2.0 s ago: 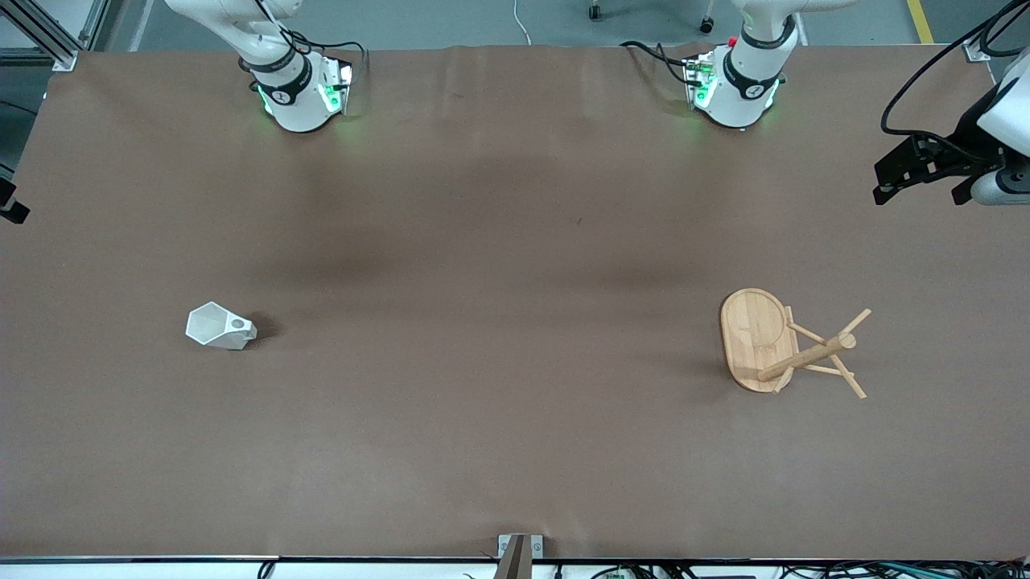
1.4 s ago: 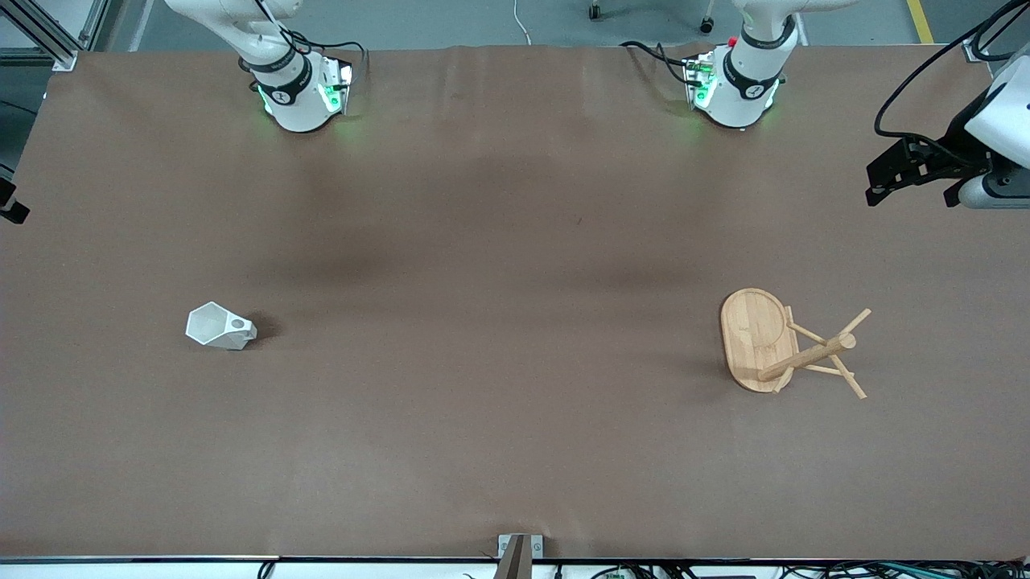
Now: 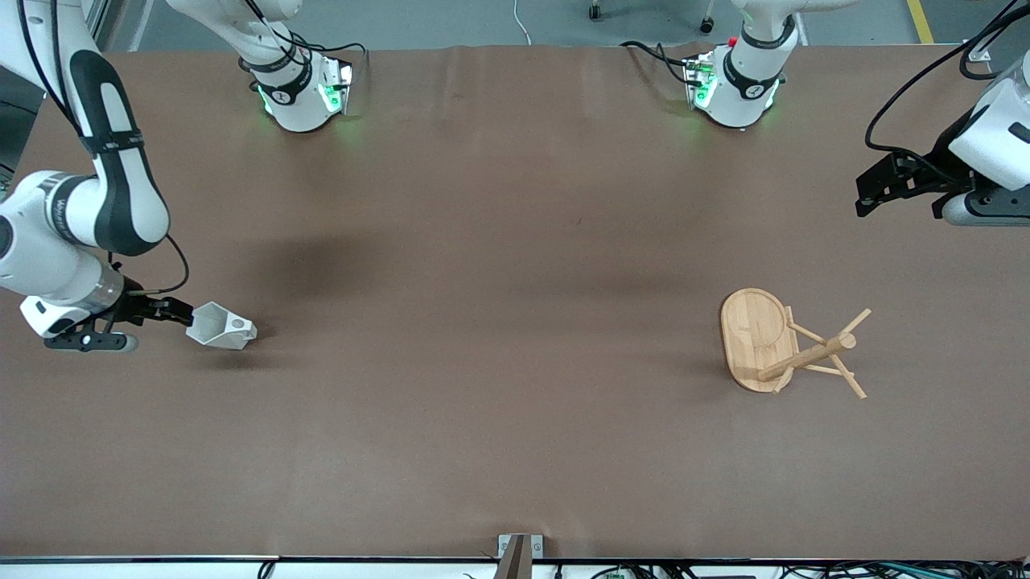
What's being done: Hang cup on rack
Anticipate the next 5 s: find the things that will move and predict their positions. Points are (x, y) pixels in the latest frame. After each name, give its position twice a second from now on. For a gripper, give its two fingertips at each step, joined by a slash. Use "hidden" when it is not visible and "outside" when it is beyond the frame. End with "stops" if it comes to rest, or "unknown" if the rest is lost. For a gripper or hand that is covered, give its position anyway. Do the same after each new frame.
white faceted cup: (221, 326) (221, 326) (221, 326) (218, 326) (245, 322) (308, 285) (379, 227) (412, 190) (415, 178) (421, 170) (422, 169)
robot's left gripper: (861, 211)/(932, 213) (847, 209)/(918, 212) (828, 203)/(899, 210) (715, 169)/(780, 193) (605, 131)/(661, 166) (500, 135)/(539, 183) (450, 144)/(476, 198) (427, 140)/(449, 195) (424, 133)/(442, 188) (429, 142)/(446, 195) (429, 151)/(442, 192)
robot's right gripper: (140, 322)/(186, 322) (169, 328)/(213, 327) (189, 329)/(213, 328) (199, 330)/(201, 330) (214, 332)/(216, 332) (318, 290)/(319, 289) (373, 237)/(373, 236) (414, 198)/(414, 197) (413, 188)/(413, 187) (422, 177)/(422, 175) (421, 179)/(421, 178)

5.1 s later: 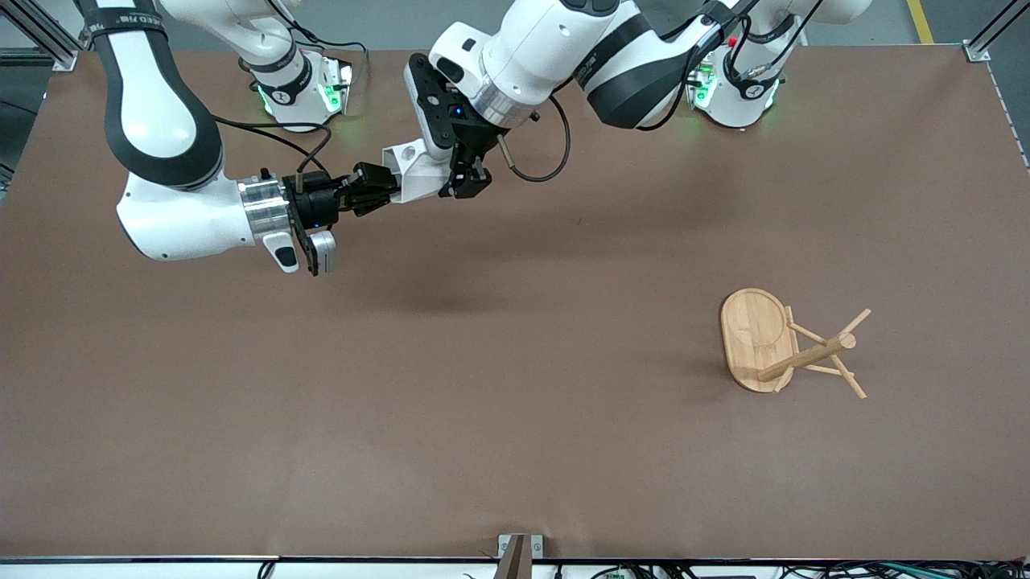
white faceted cup: (422, 169) (425, 173) (456, 196) (508, 233) (591, 275) (674, 305) (709, 308) (731, 312) (753, 316) (757, 324) (772, 330)
robot's left gripper: (429, 151)/(442, 192) (432, 153)/(445, 194) (441, 157)/(456, 198) (491, 195)/(523, 227) (583, 251)/(625, 266) (659, 283)/(698, 297) (702, 278)/(739, 295) (736, 278)/(773, 295) (746, 286)/(782, 301) (741, 300)/(777, 314) (755, 305)/(793, 321)
robot's right gripper: (421, 179)/(421, 178) (419, 179)/(424, 169) (370, 201)/(388, 180) (229, 241)/(272, 232) (70, 240)/(129, 244) (4, 200)/(66, 213) outside/(39, 189) outside/(34, 191) outside/(24, 194) stops

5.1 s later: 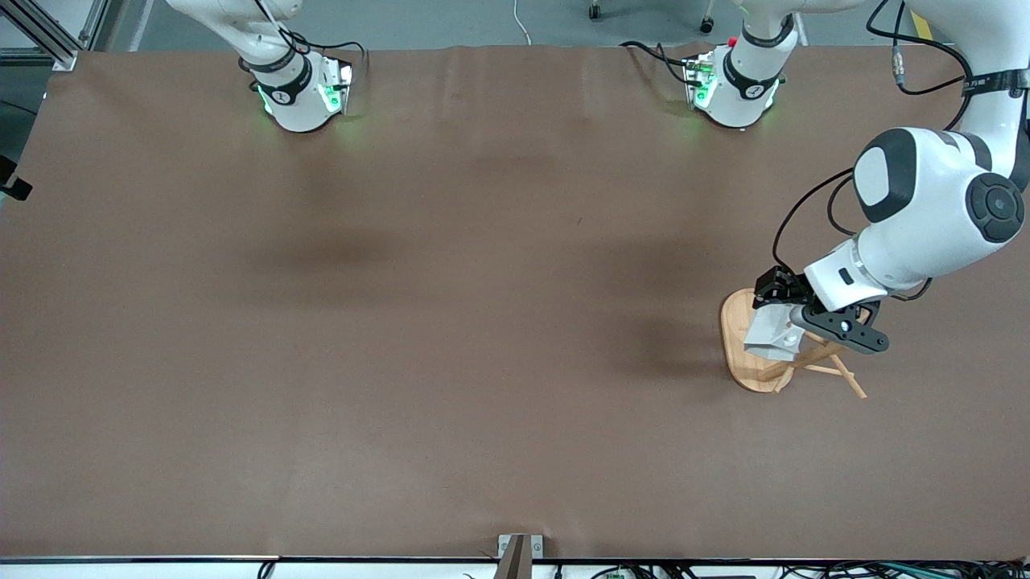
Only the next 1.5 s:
robot's left gripper: (757, 306)/(794, 321) (768, 311)/(805, 326) (772, 314)/(820, 331) (790, 279)/(846, 284)

